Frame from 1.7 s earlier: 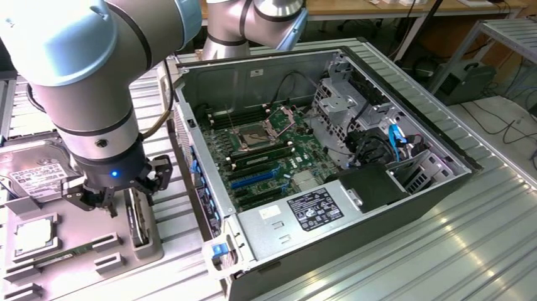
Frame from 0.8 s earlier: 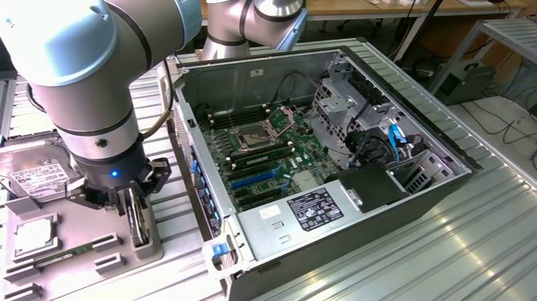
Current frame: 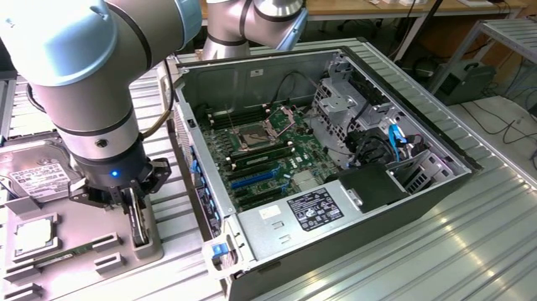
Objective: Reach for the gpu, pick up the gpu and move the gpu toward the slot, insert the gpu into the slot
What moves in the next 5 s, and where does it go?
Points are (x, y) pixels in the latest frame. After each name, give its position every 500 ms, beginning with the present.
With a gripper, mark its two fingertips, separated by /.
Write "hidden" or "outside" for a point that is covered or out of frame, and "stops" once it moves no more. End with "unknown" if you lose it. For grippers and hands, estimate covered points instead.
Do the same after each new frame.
graphics card: (134, 207) (133, 204) (132, 202) (131, 200) (126, 193) (122, 186) (118, 178) (113, 171) (108, 160) (103, 148) (99, 135)
gripper: (139, 206)/(128, 210) (139, 206)/(128, 210) (139, 206)/(127, 209) (137, 200)/(124, 203) (134, 193)/(121, 196) (130, 183)/(116, 186) (126, 174)/(112, 177) (122, 164)/(107, 168) (117, 152)/(101, 156) (112, 141)/(96, 144) (108, 130)/(90, 133)

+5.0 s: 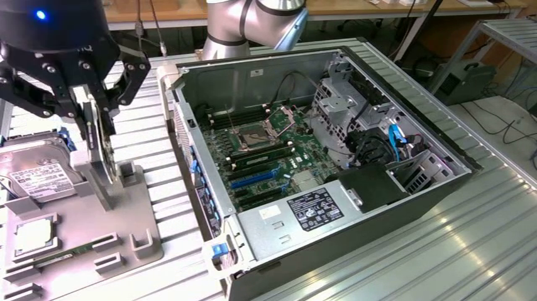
graphics card: (99, 135) (99, 129) (106, 126) (117, 124) (129, 120) (141, 118) (160, 115) (171, 113) (184, 110) (199, 108) (223, 104)
gripper: (108, 130)/(90, 133) (106, 124)/(88, 127) (115, 122)/(98, 126) (125, 120)/(108, 124) (139, 118)/(122, 121) (151, 116)/(135, 119) (165, 113)/(150, 116) (176, 111)/(161, 114) (185, 109)/(171, 113) (200, 107)/(186, 110) (215, 104)/(201, 107)

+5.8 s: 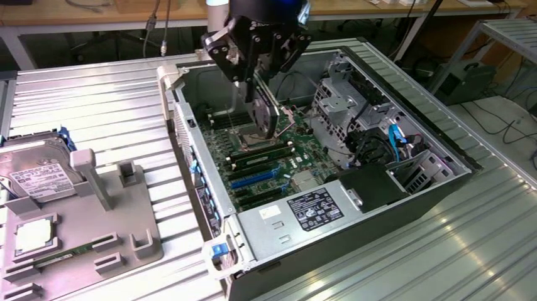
graphics card: (262, 99) (276, 96) (289, 94) (303, 91) (317, 89) (320, 89) (319, 88) (319, 87) (318, 85) stops
gripper: (254, 97)/(242, 100) (283, 92)/(272, 95) (316, 87)/(306, 89) (324, 86)/(314, 88) (324, 86)/(314, 88) (324, 86)/(314, 88) (324, 86)/(314, 88) (323, 86)/(314, 88) stops

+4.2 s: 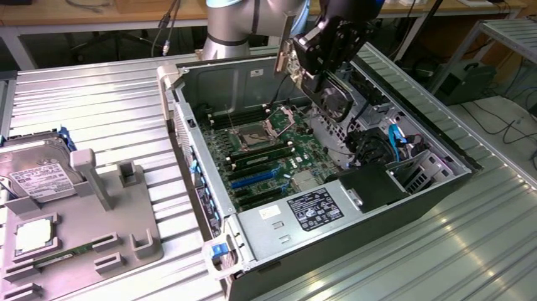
graphics card: (317, 84) (316, 83) (314, 82) (312, 81) (311, 81) (309, 80) (307, 81) (306, 81) stops
gripper: (322, 85)/(313, 89) (320, 85)/(313, 89) (319, 85)/(313, 89) (318, 84)/(312, 90) (317, 84)/(312, 90) (316, 84)/(312, 90) (314, 84)/(312, 91) stops

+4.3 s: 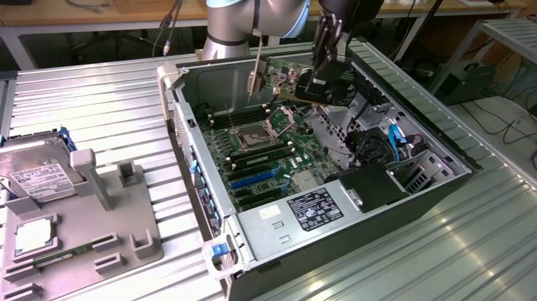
graphics card: (305, 82) (304, 83) (304, 84) (303, 85) (303, 86) (303, 88) (303, 89) (302, 89) (300, 92) (298, 95) (293, 98)
gripper: (312, 84)/(312, 92) (311, 84)/(312, 92) (310, 85)/(313, 92) (309, 85)/(313, 93) (308, 86)/(313, 93) (308, 86)/(314, 94) (308, 87)/(314, 94) (308, 87)/(314, 94) (308, 89)/(313, 96) (303, 93)/(308, 101) (297, 97)/(302, 105)

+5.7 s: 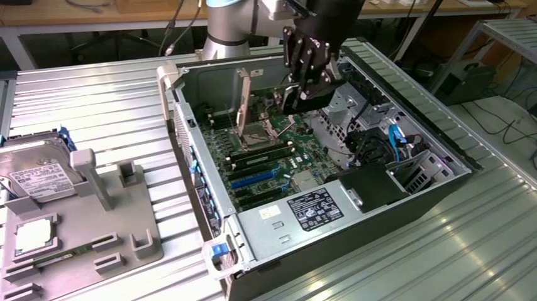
graphics card: (287, 102) (282, 106) (278, 111) (274, 116) (273, 120) (272, 123) (271, 126) (270, 130) (268, 134) (267, 139) (265, 144)
gripper: (293, 98)/(298, 106) (287, 103)/(292, 111) (282, 108)/(286, 116) (280, 112)/(285, 120) (279, 116)/(284, 123) (276, 119)/(280, 127) (275, 122)/(279, 130) (275, 125)/(280, 132) (272, 129)/(277, 137) (273, 134)/(277, 141) (269, 138)/(273, 146)

